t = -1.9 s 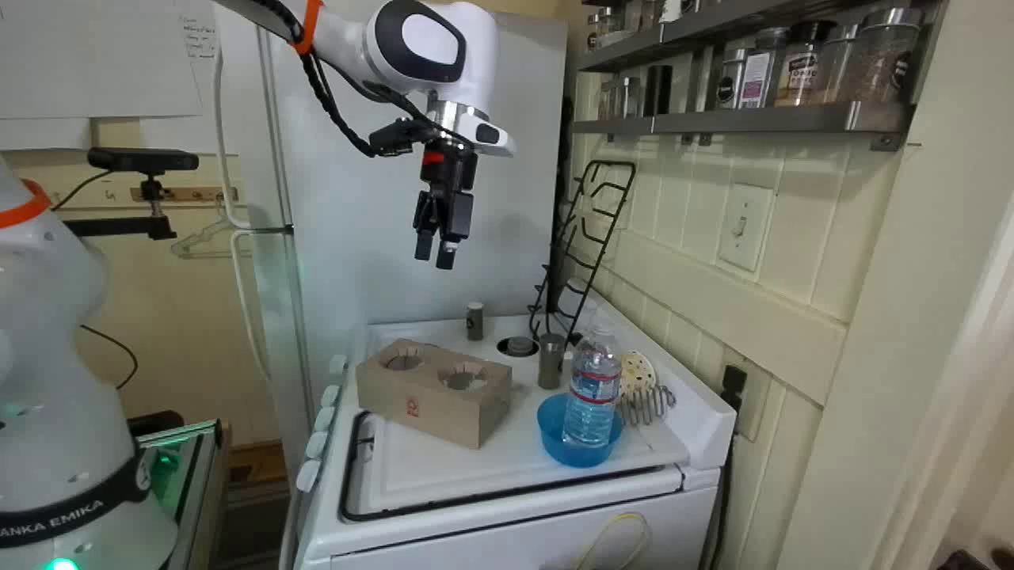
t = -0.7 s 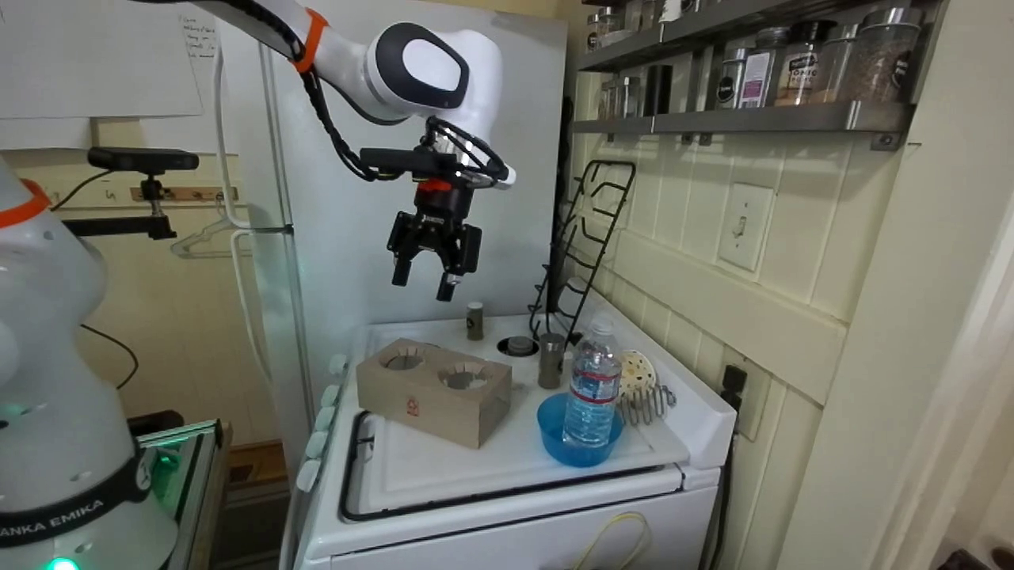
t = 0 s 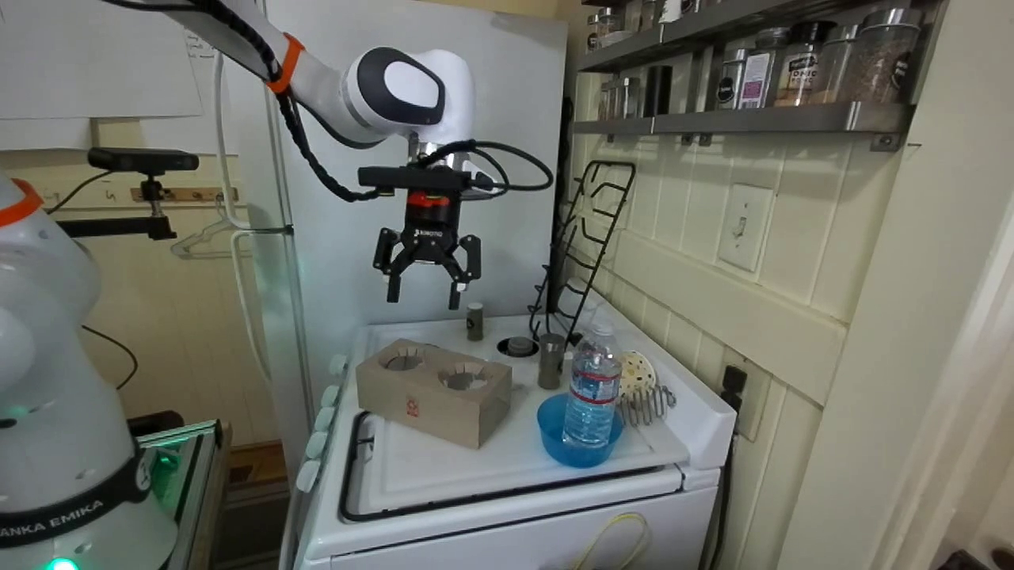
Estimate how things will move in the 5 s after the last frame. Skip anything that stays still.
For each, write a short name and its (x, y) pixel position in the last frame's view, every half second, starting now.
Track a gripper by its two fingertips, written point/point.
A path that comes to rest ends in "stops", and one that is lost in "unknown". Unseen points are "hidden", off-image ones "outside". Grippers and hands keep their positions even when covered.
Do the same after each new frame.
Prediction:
brown cardboard cup carrier: (434, 391) (434, 391) (434, 391) (434, 391) (431, 385) (424, 369) (419, 345) (429, 268) (453, 176) (462, 145) (456, 129)
gripper: (453, 308)/(396, 302) (455, 365)/(394, 359) (468, 358)/(412, 353) (467, 364)/(418, 356) (453, 379)/(414, 371) (441, 385)/(426, 382) (442, 347)/(440, 347) (451, 261)/(449, 262) (472, 159)/(470, 161) (480, 128)/(478, 130) (475, 116)/(473, 118)

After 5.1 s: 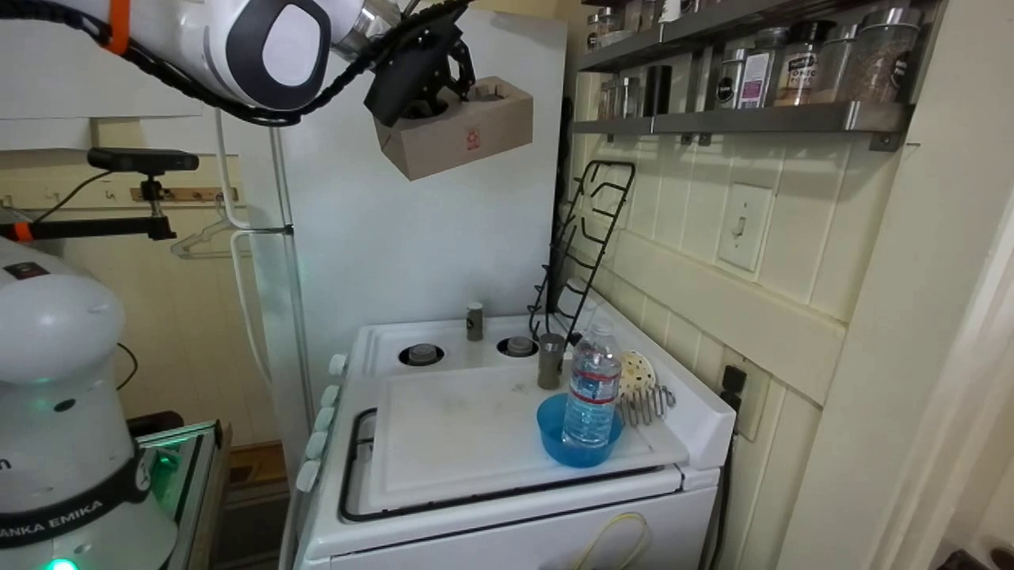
brown cardboard cup carrier: (455, 127) (459, 67) (464, 20) hidden hidden hidden hidden hidden hidden hidden hidden
gripper: (475, 110)/(473, 112) (485, 47)/(484, 49) outside outside outside outside outside outside outside outside outside

